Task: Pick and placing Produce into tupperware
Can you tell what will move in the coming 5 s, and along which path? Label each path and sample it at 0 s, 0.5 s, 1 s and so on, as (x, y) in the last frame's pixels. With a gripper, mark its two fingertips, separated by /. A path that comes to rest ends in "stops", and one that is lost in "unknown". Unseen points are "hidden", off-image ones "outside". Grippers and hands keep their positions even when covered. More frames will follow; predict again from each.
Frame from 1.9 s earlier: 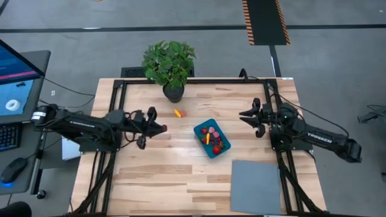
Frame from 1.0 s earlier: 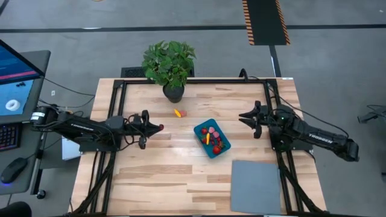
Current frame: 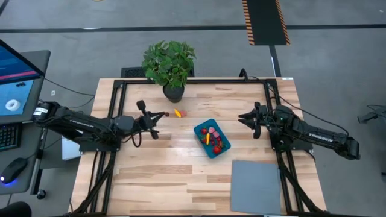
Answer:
dark red grape: (167, 115) (175, 112) (183, 110) (192, 119) (202, 128) (205, 132) (208, 136) (212, 139) stops
robot's left gripper: (165, 112)/(165, 112) (173, 108)/(173, 108) (181, 110)/(181, 110) (189, 120)/(189, 120) (202, 129)/(202, 129) (204, 133)/(204, 133) (206, 131)/(206, 135) (196, 126)/(196, 132) (163, 119)/(165, 124) (146, 119)/(147, 124) (129, 121)/(133, 124)

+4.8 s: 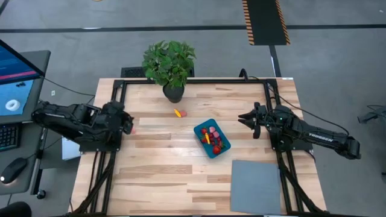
robot's left gripper: (130, 115)/(134, 118) (128, 125)/(132, 127) (128, 125)/(132, 127) (134, 128)/(138, 130) (131, 128)/(135, 131) (131, 127)/(134, 130) (133, 129)/(137, 132) (139, 133)/(142, 135) (149, 131)/(151, 133) (166, 120)/(168, 121) (169, 120)/(169, 121)

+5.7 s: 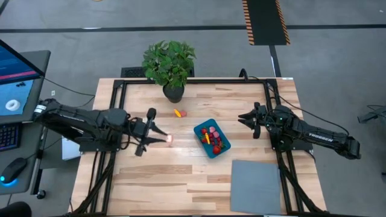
pink produce slice: (169, 139) (180, 132) (181, 118) (186, 119) (196, 126) (199, 128) (203, 131) (200, 132) stops
robot's left gripper: (167, 137)/(166, 141) (179, 130)/(179, 134) (179, 118)/(179, 120) (185, 120)/(187, 123) (194, 125)/(194, 127) (202, 126)/(202, 128) (202, 130)/(202, 133) (202, 130)/(203, 137) (188, 121)/(188, 128) (177, 116)/(176, 122) (174, 117)/(172, 123)

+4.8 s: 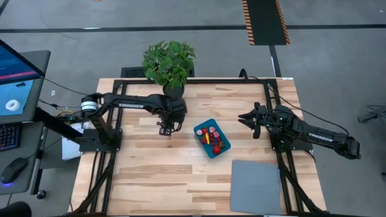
pink produce slice: hidden hidden (183, 113) (184, 113) (185, 114) hidden hidden (189, 112) stops
robot's left gripper: (173, 119)/(171, 125) (173, 114)/(171, 119) (176, 107)/(173, 113) (180, 113)/(180, 119) (180, 116)/(180, 121) (177, 113)/(176, 119) (178, 112)/(174, 117) (173, 110)/(169, 114) (178, 113)/(174, 117) (179, 113)/(175, 117) (176, 115)/(176, 116)

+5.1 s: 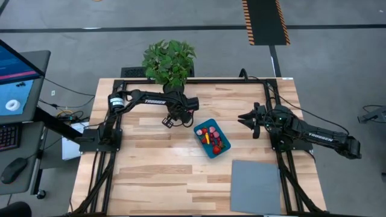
small yellow pepper: hidden hidden hidden (188, 156) (172, 153) (156, 156) (172, 132) (183, 122) hidden hidden (206, 134)
robot's left gripper: (175, 115)/(175, 115) (179, 121)/(179, 121) (189, 142)/(189, 143) (191, 153)/(191, 153) (174, 151)/(174, 151) (153, 158)/(153, 158) (170, 127)/(170, 127) (184, 121)/(184, 121) (184, 115)/(184, 115) (202, 121)/(202, 121) (207, 130)/(207, 130)

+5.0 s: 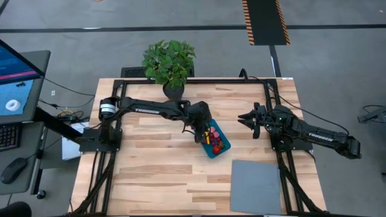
robot's left gripper: (207, 130)/(207, 130) (210, 129)/(210, 135) (207, 123)/(205, 131) (168, 120)/(166, 129) (155, 124)/(154, 133) (151, 126)/(150, 134) (153, 129)/(151, 138) (154, 131)/(152, 139) stops
robot's right gripper: (238, 120)/(238, 117) (238, 120)/(238, 117) (238, 120)/(238, 116) (240, 115)/(240, 112) (238, 109)/(238, 105) (209, 104)/(211, 97) (195, 106)/(196, 98) (191, 116)/(192, 108) (190, 114)/(192, 107) stops

